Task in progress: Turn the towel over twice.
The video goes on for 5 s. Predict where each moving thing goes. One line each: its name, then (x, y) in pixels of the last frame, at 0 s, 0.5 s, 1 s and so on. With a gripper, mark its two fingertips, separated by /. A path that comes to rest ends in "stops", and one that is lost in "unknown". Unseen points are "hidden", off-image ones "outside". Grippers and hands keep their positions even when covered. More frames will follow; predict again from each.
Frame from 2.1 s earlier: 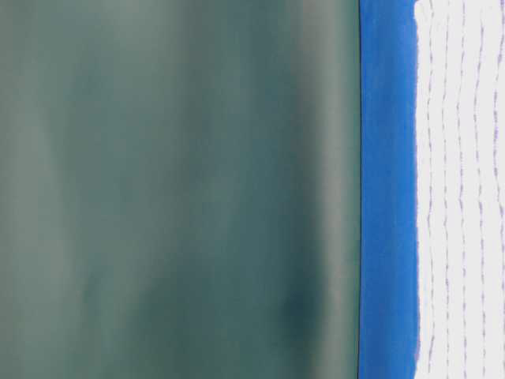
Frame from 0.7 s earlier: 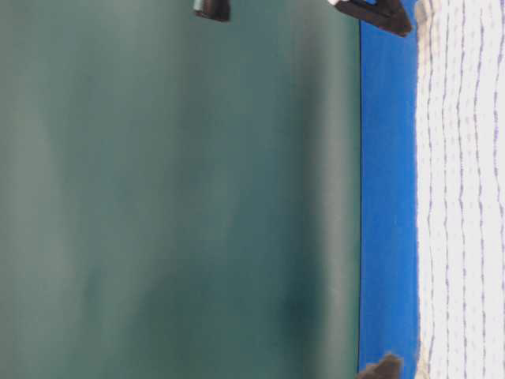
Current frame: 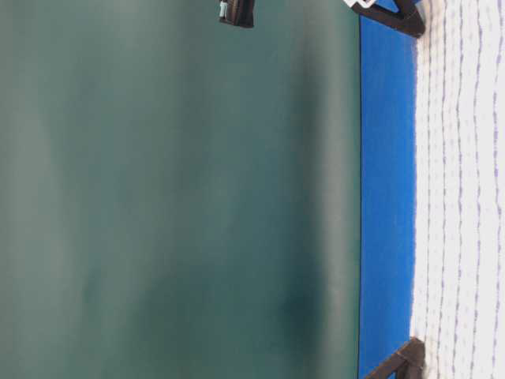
blue-striped white towel: (469, 191) (394, 198) (319, 204) (253, 209) (230, 208) (340, 188) (446, 197) (472, 201) stops
left gripper: (423, 343)/(415, 339) (318, 342)/(311, 338) (214, 340)/(207, 336) (126, 339)/(120, 336) (113, 342)/(107, 339) outside outside outside outside outside outside
right gripper: (424, 31)/(419, 36) (325, 38)/(321, 42) (227, 44)/(222, 49) (141, 48)/(136, 52) (112, 40)/(107, 45) (267, 0)/(262, 3) outside outside outside outside outside

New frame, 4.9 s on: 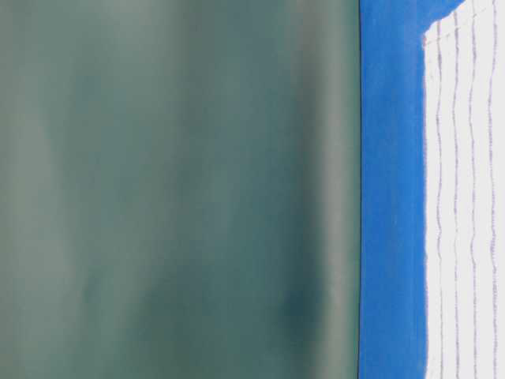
blue-striped white towel: (475, 201) (475, 201) (475, 201) (475, 201) (475, 201) (475, 201) (474, 199) (447, 199) (348, 207) (246, 208) (282, 202)
left gripper: outside outside outside outside outside outside outside outside (214, 355)/(207, 351) (130, 364)/(122, 362) (190, 364)/(183, 361)
right gripper: outside outside outside outside (429, 40)/(422, 47) (439, 44)/(433, 51) (432, 43)/(426, 48) (376, 43)/(372, 48) (233, 42)/(229, 46) (138, 32)/(133, 36) (180, 16)/(175, 21)

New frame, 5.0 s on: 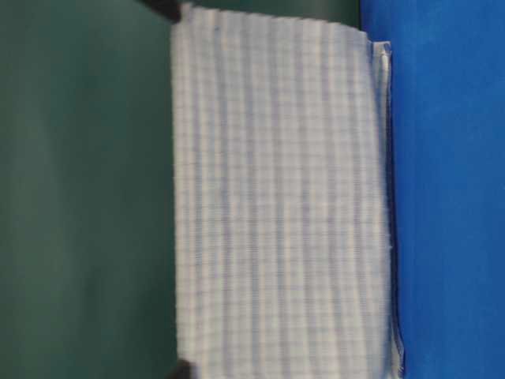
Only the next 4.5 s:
blue-striped white towel: (282, 202) (392, 200) (460, 198) (465, 197) stops

